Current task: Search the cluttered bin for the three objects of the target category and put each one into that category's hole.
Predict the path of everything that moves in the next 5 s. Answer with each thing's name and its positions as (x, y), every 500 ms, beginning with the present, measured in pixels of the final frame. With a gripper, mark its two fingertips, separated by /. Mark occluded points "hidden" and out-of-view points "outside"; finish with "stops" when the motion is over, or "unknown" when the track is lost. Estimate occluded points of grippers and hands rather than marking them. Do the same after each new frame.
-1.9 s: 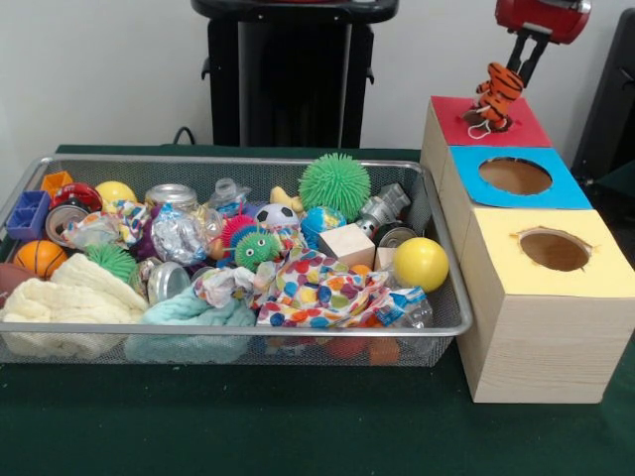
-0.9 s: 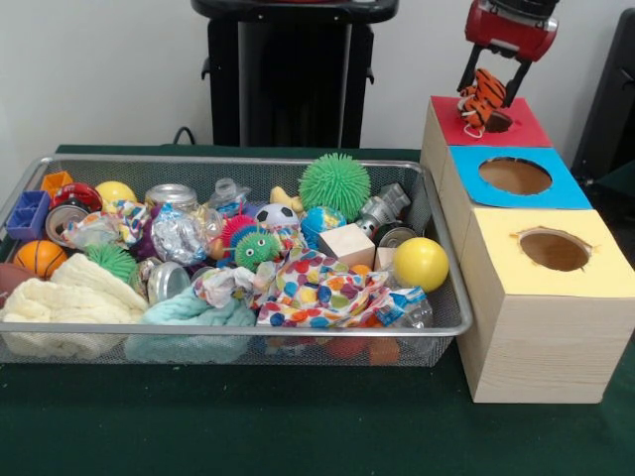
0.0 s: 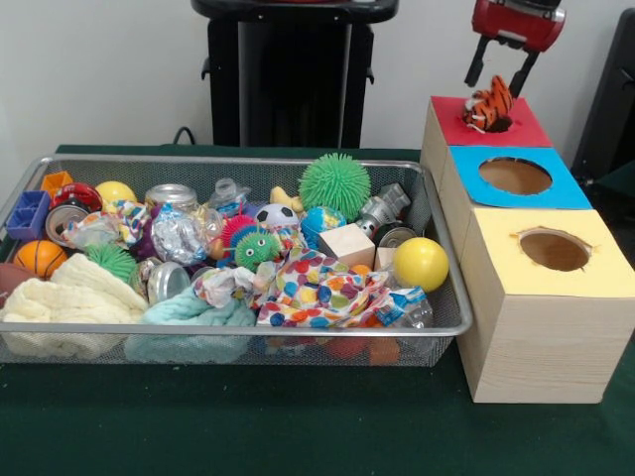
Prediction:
gripper: (504, 91)/(474, 82) (524, 43)/(494, 35) (514, 33)/(481, 24) (490, 59)/(456, 49) (495, 82)/(462, 73) (491, 94)/(460, 84) (485, 117)/(454, 108) (480, 128)/(448, 119) (485, 119)/(453, 110) (497, 86)/(465, 77) (478, 64)/(444, 55)

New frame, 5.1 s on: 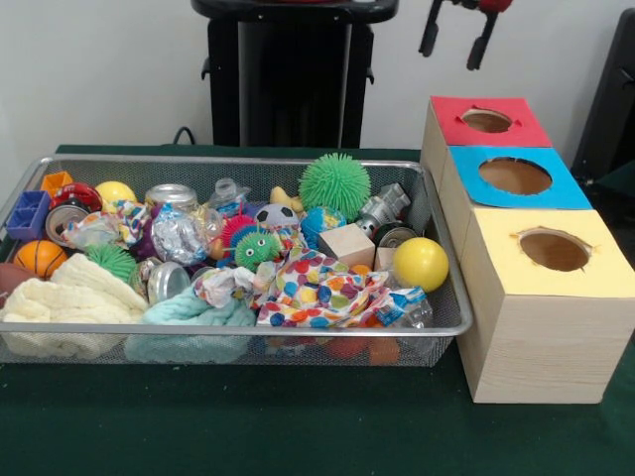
gripper: (458, 63)/(423, 53) (373, 77)/(336, 67) (339, 90)/(300, 84) (308, 126)/(269, 122) (305, 158)/(269, 157) (312, 175)/(277, 175) (305, 177)/(271, 178) (284, 177)/(250, 177) (298, 180)/(266, 182) (305, 173)/(274, 176) (302, 173)/(271, 176)

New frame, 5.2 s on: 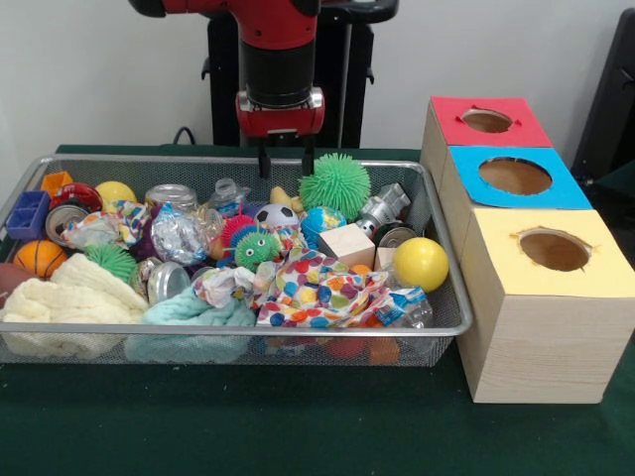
gripper: (302, 175)/(271, 178) (311, 176)/(281, 179) (314, 184)/(284, 187) (309, 188)/(280, 191) (299, 188)/(270, 190) (297, 187)/(267, 190) (301, 190)/(271, 193) (307, 200)/(278, 204) (305, 202)/(277, 205) (291, 209)/(291, 209) (291, 208)/(291, 208)

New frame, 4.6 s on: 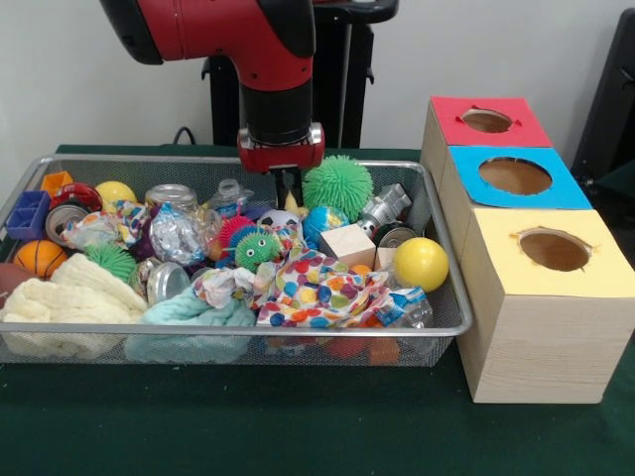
yellow plush duck: (294, 208) (294, 207) (290, 142) (301, 6) hidden hidden hidden (460, 10) (456, 33) (458, 59) (448, 76)
gripper: (291, 209)/(291, 209) (291, 205)/(291, 205) (280, 129)/(280, 129) outside outside outside outside outside (449, 20)/(449, 20) (455, 52)/(455, 52) (440, 67)/(440, 67)

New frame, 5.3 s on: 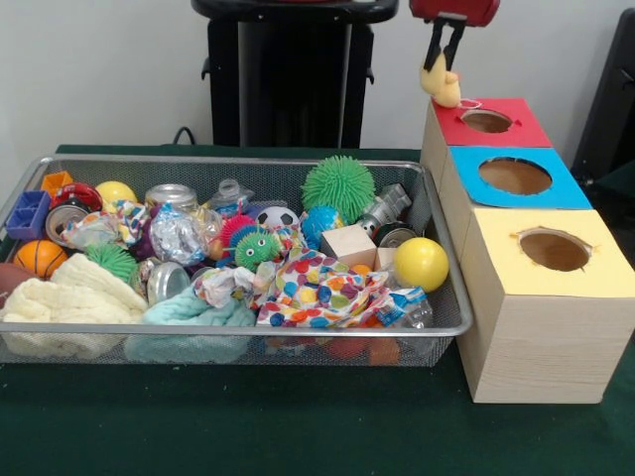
yellow plush duck: (440, 82) (452, 86) (456, 89) (458, 91) (468, 97) (483, 108) hidden hidden hidden hidden hidden
gripper: (435, 70)/(435, 70) (446, 77)/(446, 77) (446, 79)/(446, 79) (446, 82)/(446, 82) (462, 86)/(462, 86) (487, 101)/(481, 100) (501, 110)/(470, 105) (497, 114)/(466, 108) (404, 138)/(370, 130) (305, 178)/(269, 170) (296, 206)/(260, 201)

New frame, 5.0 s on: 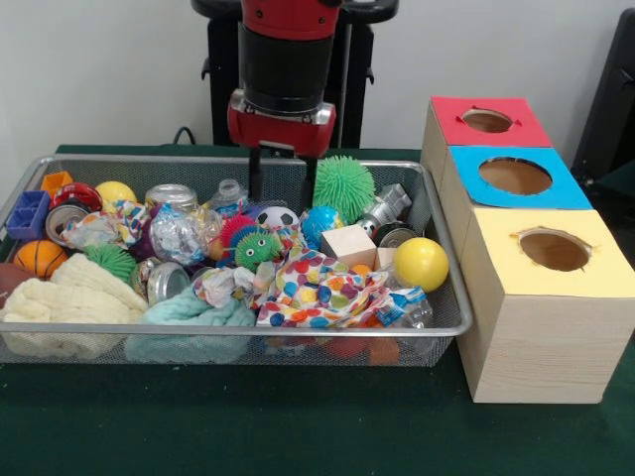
multicolored spiky caterpillar toy: (248, 242) (248, 242) (250, 242) (247, 241) (212, 241) (167, 237) (158, 232) (163, 231) stops
crumpled polka-dot paper: (248, 270) (248, 270) (251, 268) (250, 267) (223, 272) (191, 270) (166, 263) (153, 261) (151, 257) stops
crumpled silver foil wrapper: (179, 235) (179, 235) (179, 235) (177, 235) (159, 233) (139, 228) hidden hidden hidden hidden hidden
crushed silver can: (162, 283) (162, 283) (162, 283) (161, 283) (151, 283) (144, 282) (145, 282) (146, 283) hidden hidden hidden
gripper: (296, 206)/(260, 201) (327, 213)/(290, 210) (326, 246)/(291, 244) (312, 271)/(278, 270) (269, 273)/(234, 270) (211, 259)/(175, 257) (167, 248)/(130, 247) (150, 238)/(111, 236) (159, 198)/(118, 195) (225, 174)/(185, 174) (290, 185)/(253, 188)

